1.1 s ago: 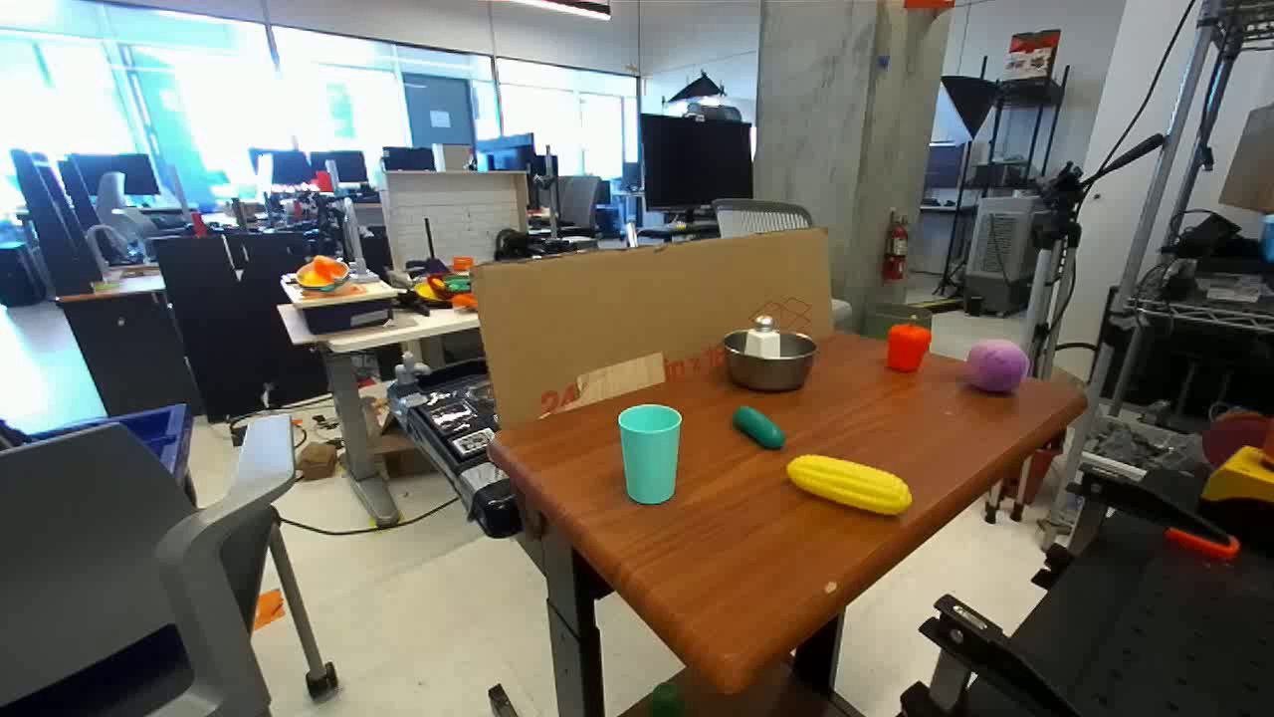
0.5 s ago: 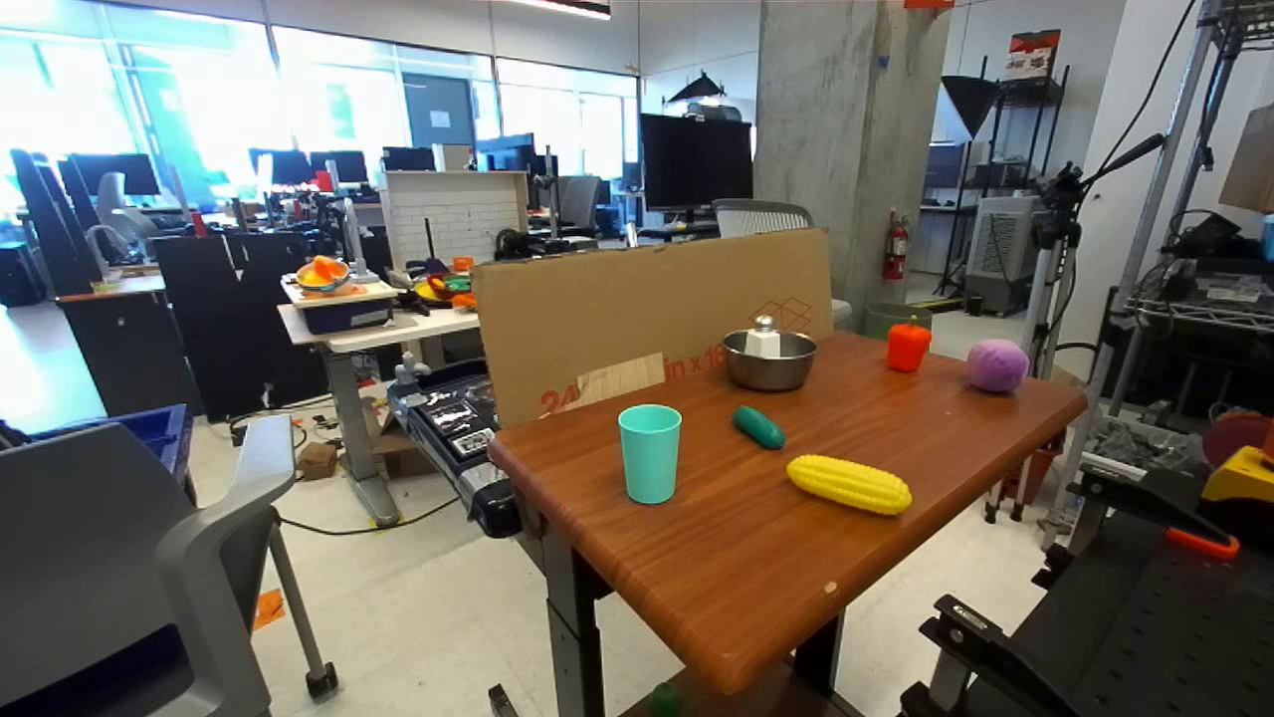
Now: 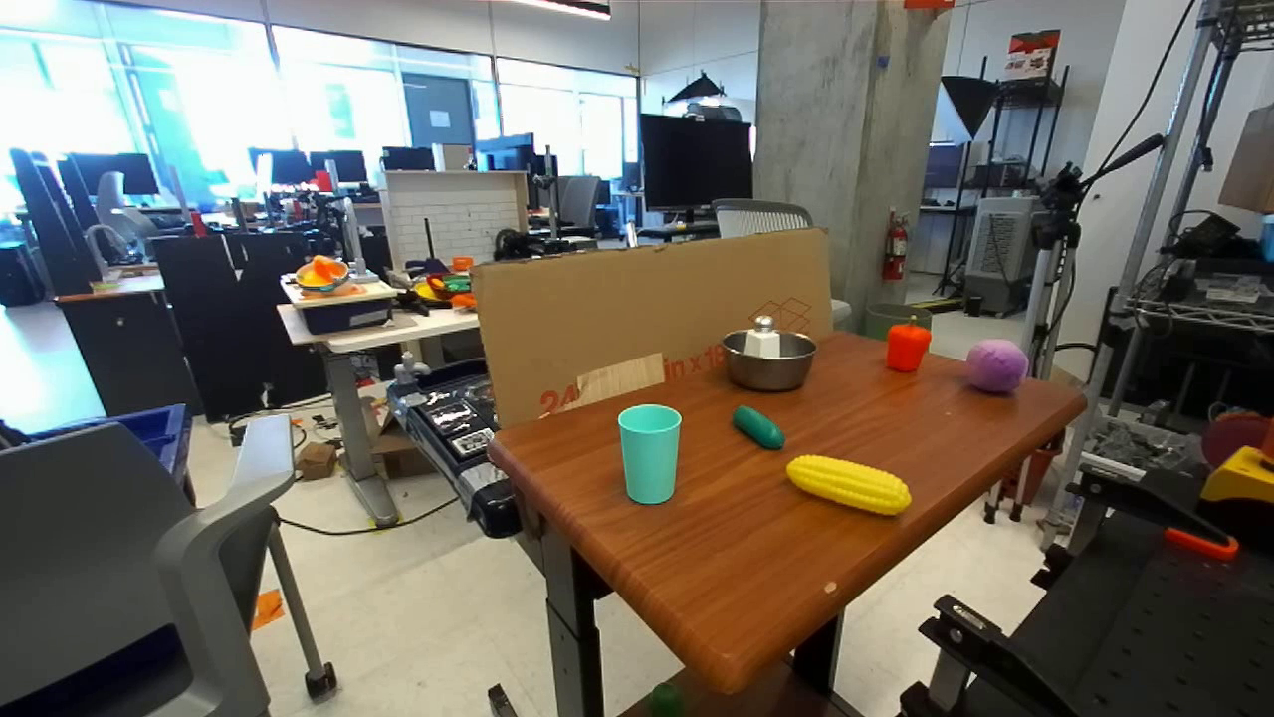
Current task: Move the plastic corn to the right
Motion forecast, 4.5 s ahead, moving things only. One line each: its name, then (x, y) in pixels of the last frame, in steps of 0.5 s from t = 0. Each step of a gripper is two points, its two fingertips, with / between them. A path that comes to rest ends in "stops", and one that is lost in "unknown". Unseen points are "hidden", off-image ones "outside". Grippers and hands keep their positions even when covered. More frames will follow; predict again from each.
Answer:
yellow plastic corn: (850, 484) (850, 484) (850, 484) (850, 484) (850, 484) (891, 436) (938, 381) (976, 348) (980, 392) (981, 402)
gripper: outside (1106, 238)/(1017, 235) (965, 397)/(875, 392) (921, 468)/(841, 483) (881, 492)/(832, 520) (835, 451)/(812, 462) (916, 349)/(896, 358) (980, 344)/(961, 355) (982, 395)/(964, 408) (973, 376)/(939, 399)

